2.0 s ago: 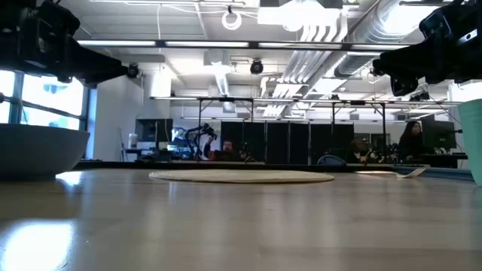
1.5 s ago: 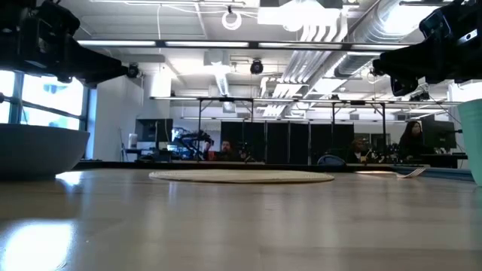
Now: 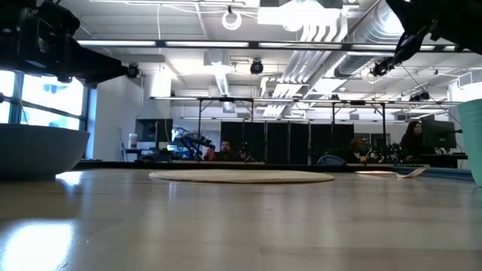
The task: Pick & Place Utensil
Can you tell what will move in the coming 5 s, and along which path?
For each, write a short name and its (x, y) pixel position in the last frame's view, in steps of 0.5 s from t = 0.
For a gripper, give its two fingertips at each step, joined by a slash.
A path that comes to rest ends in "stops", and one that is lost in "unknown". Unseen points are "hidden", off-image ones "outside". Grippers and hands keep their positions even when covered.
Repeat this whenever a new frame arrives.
robot's right gripper: outside (377, 6)/(371, 16) outside outside outside outside outside outside outside outside outside

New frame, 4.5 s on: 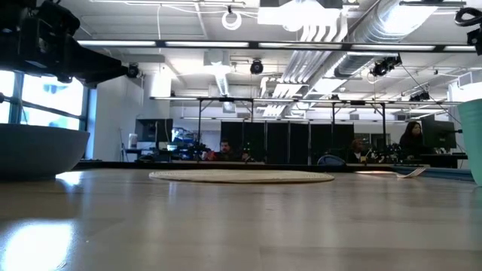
green cup: (477, 142) (477, 142) (472, 142) (443, 145) (426, 146) (415, 145) (397, 145) (388, 145) (382, 145) (376, 145) (368, 144)
robot's right gripper: outside outside outside (444, 155)/(480, 139) (429, 150)/(467, 133) (416, 137)/(450, 122) (390, 142)/(419, 130) (390, 149)/(415, 140) (382, 116)/(401, 113) (375, 135)/(395, 133) (366, 127)/(385, 126)

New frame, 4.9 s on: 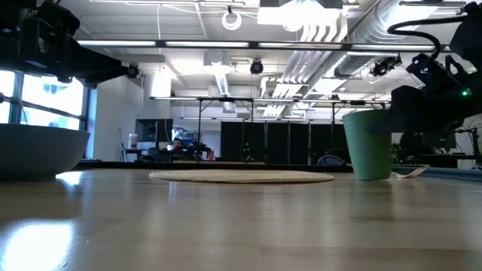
green cup: (368, 144) (366, 145) (362, 145) (358, 145) (354, 145) (348, 135) (340, 120) (331, 102) (291, 124) (282, 141) (283, 143)
robot's right gripper: (367, 128)/(385, 128) (367, 133)/(385, 131) (371, 145)/(382, 141) (364, 144)/(374, 142) (356, 141)/(369, 143) (343, 130)/(354, 129) (336, 124)/(346, 126) (325, 85)/(337, 92) (282, 113)/(300, 115) (273, 130)/(293, 130) (276, 140)/(296, 140)

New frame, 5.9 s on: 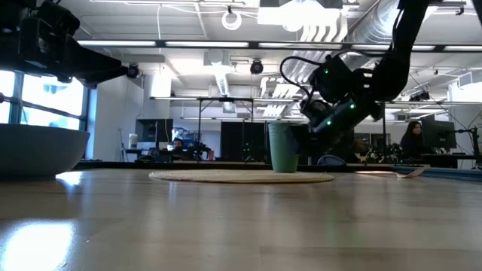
robot's right gripper: (286, 158)/(308, 155) (335, 140)/(344, 147) outside/(457, 120) outside outside outside outside outside outside outside (423, 106)/(422, 107)

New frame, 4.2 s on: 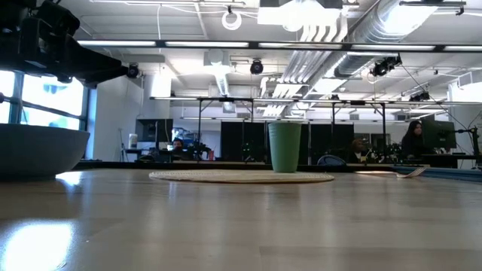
blue straw: hidden hidden (332, 53) (315, 69) (267, 45) (267, 80) (278, 104) (283, 115) (279, 117) (273, 119) (272, 120)
robot's right gripper: outside outside (308, 32)/(308, 33) (291, 33)/(291, 33) (261, 21)/(261, 21) (255, 50)/(255, 50) (269, 70)/(269, 70) (279, 89)/(279, 89) (272, 82)/(278, 83) (288, 55)/(295, 58) (284, 15)/(284, 25)

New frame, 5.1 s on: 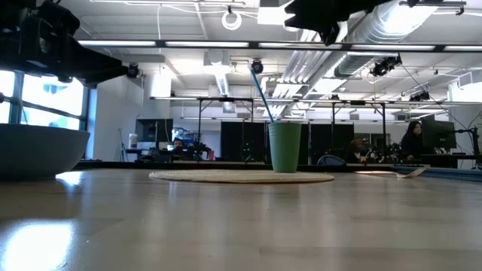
gray bowl: (32, 151) (32, 151) (32, 151) (32, 151) (32, 151) (32, 151) (32, 151) (32, 151) (32, 151) (32, 151) (44, 129)
robot's left gripper: (128, 70)/(122, 65) (127, 53)/(119, 37) (135, 47)/(126, 30) (99, 76)/(92, 55) (51, 117)/(51, 112) (54, 122)/(55, 119) (47, 123)/(47, 120) (34, 132)/(32, 131) (31, 144)/(27, 146) (21, 144)/(20, 144) (44, 120)/(44, 120)

